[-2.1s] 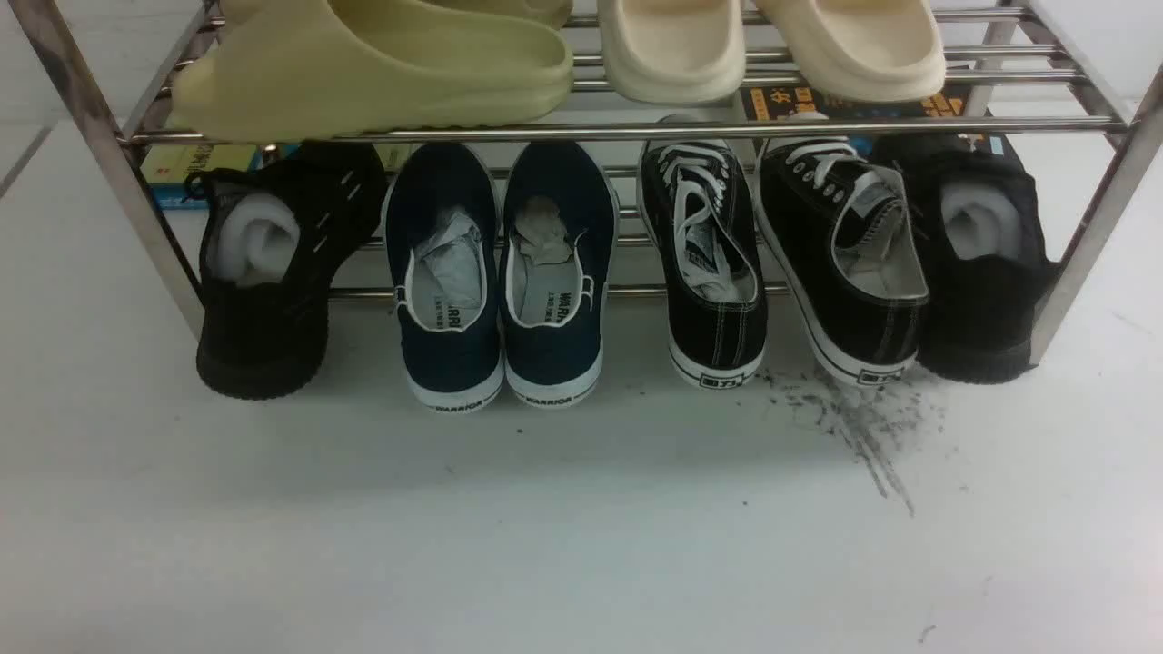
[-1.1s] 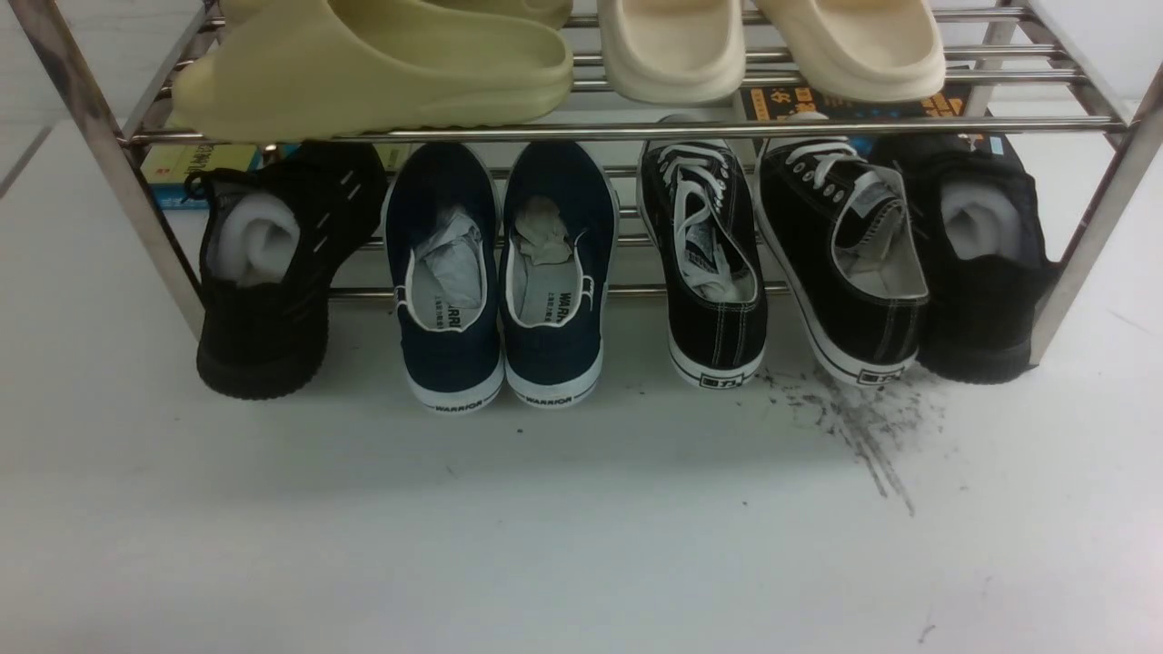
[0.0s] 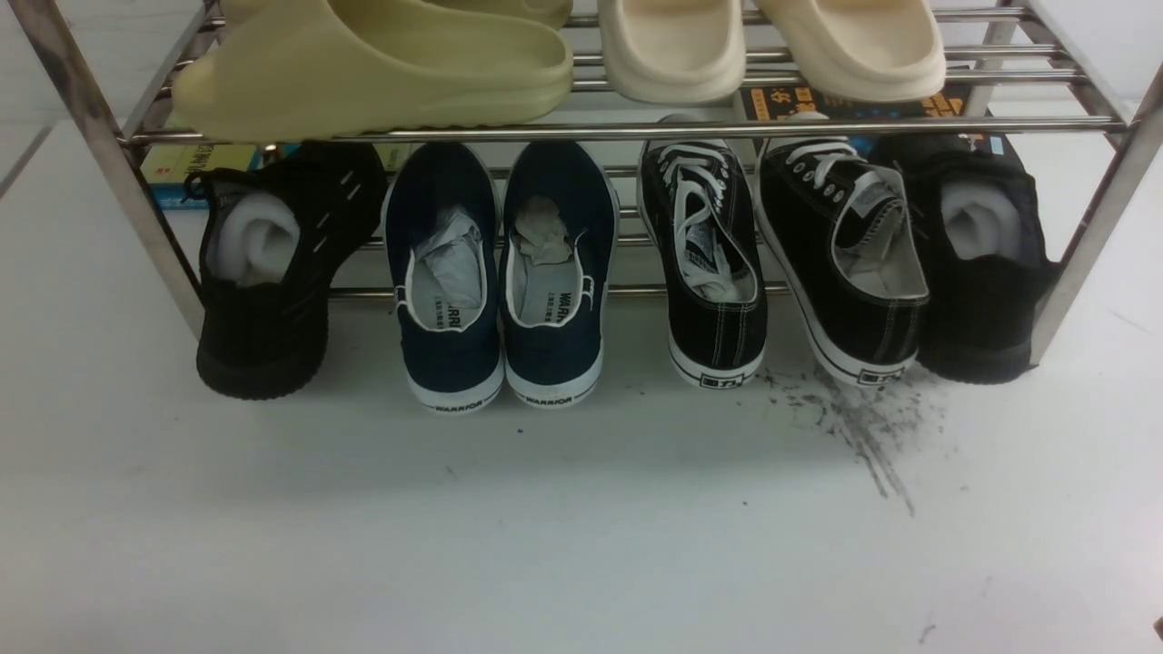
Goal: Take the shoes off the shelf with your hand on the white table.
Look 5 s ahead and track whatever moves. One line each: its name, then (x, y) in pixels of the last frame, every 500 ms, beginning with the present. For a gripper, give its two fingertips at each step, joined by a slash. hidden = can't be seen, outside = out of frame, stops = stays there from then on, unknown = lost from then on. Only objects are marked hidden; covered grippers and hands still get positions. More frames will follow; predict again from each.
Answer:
black canvas sneaker with white laces: (841, 254) (841, 254) (841, 254) (841, 254) (854, 254) (885, 252) (916, 250) (947, 351) (978, 522) (860, 612) (677, 583)
robot's right gripper: outside outside (1055, 518)/(1062, 518) (800, 282)/(837, 268) (818, 283)/(860, 269) (813, 291)/(834, 285) (878, 266)/(880, 265) (966, 289)/(969, 288) (1134, 460)/(1137, 459) outside outside/(618, 652)

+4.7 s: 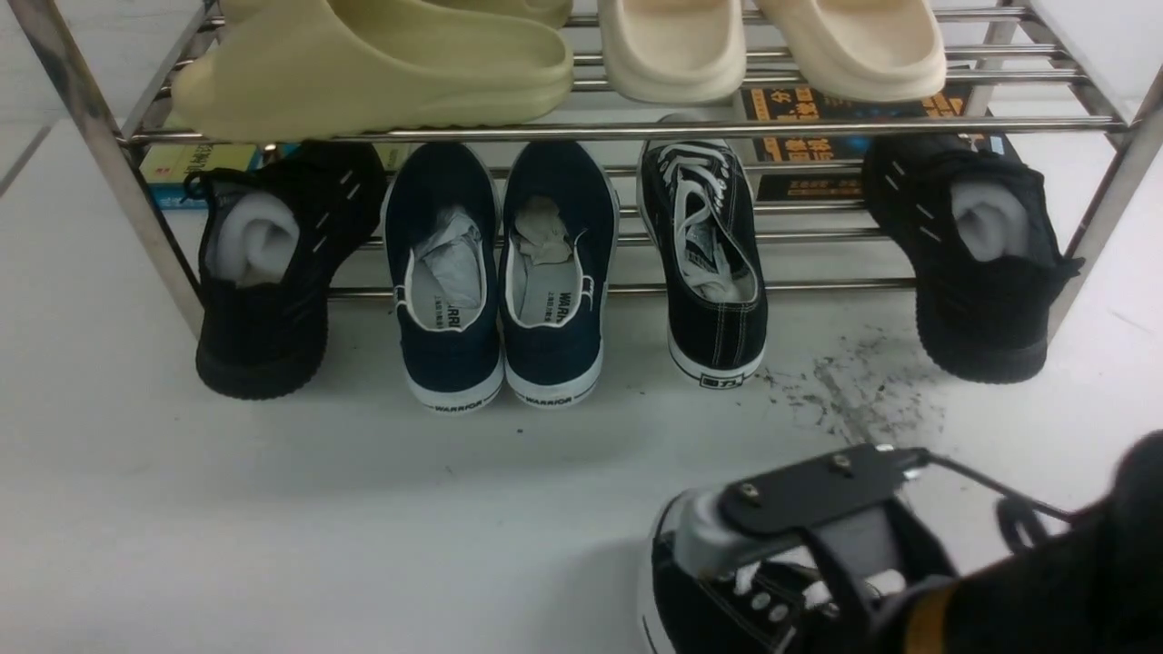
black canvas sneaker with white laces: (772, 627) (614, 554) (608, 545) stops
black canvas sneaker with white laces: (705, 253) (705, 253) (705, 253) (705, 253) (705, 253) (705, 253) (705, 253) (736, 249) (787, 243) (858, 273) (943, 360)
metal shoe rack: (609, 160) (609, 160) (609, 160) (609, 160) (609, 160) (609, 160) (609, 160) (609, 160) (609, 160) (617, 175) (633, 203)
robot's right gripper: outside outside outside outside/(681, 638) (991, 520)/(992, 520) (967, 453)/(971, 452) (728, 312)/(771, 307) (647, 289)/(695, 274) (696, 306)/(700, 305) (805, 265)/(810, 264) (973, 434)/(978, 432)

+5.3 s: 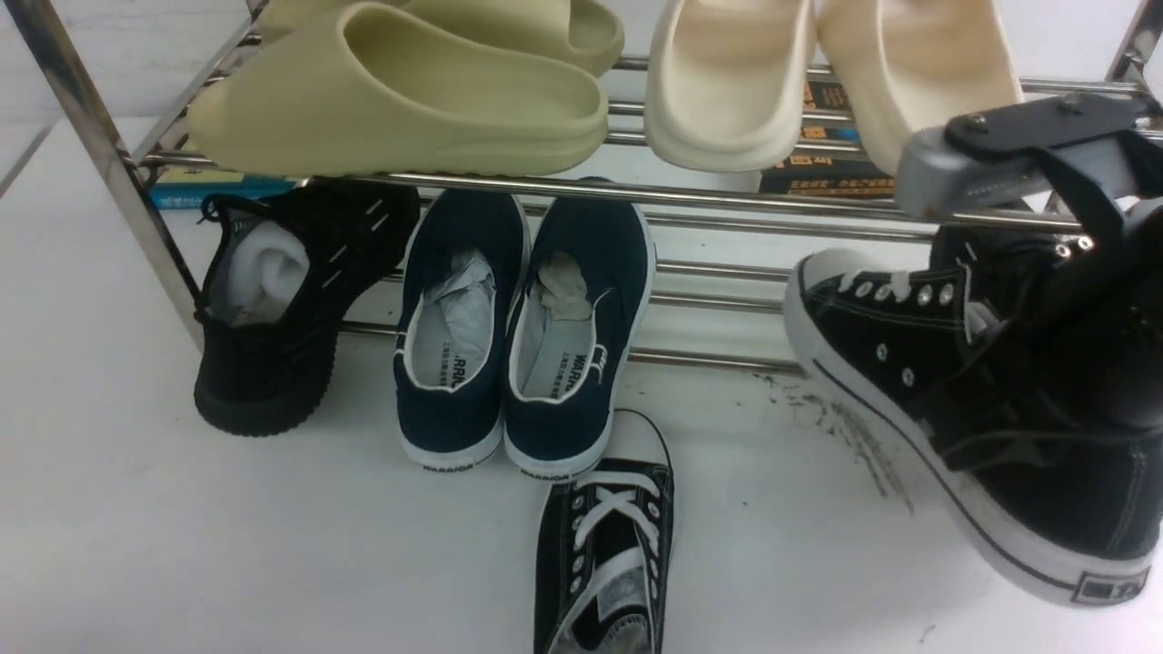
black canvas sneaker with white laces: (981, 414) (918, 475) (835, 507) (767, 506) (763, 523) (759, 540) stops
metal shoe rack: (638, 211) (638, 211) (638, 211) (638, 211) (638, 211) (638, 211) (645, 199) (658, 180) (658, 158) stops
robot's right gripper: (947, 440)/(952, 438) outside (776, 605)/(783, 602) (705, 644)/(712, 643) outside (668, 622)/(753, 607) (949, 345)/(950, 344) (932, 255)/(933, 255) (893, 195)/(896, 195) (844, 186)/(849, 185) (863, 134)/(870, 133)

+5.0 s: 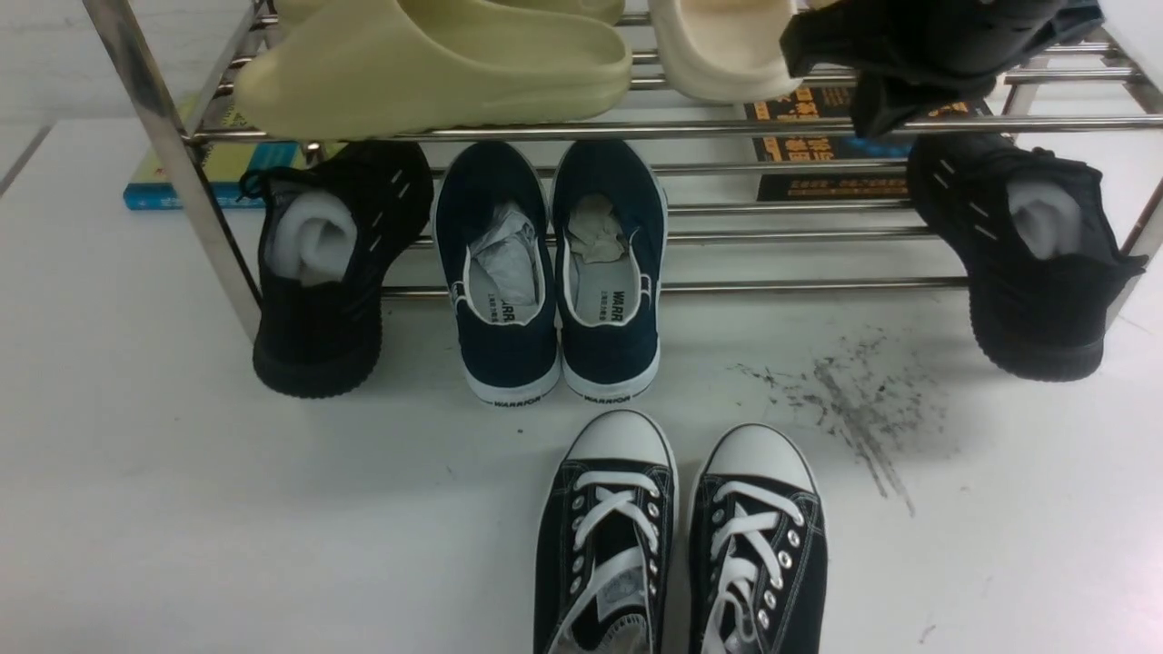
robot's right gripper: (858, 127)/(865, 126) (1032, 282)/(1040, 280) (1081, 506)/(1088, 505) (1068, 504)/(1076, 501) (1066, 506)/(1078, 501) (1147, 562)/outside outside stops

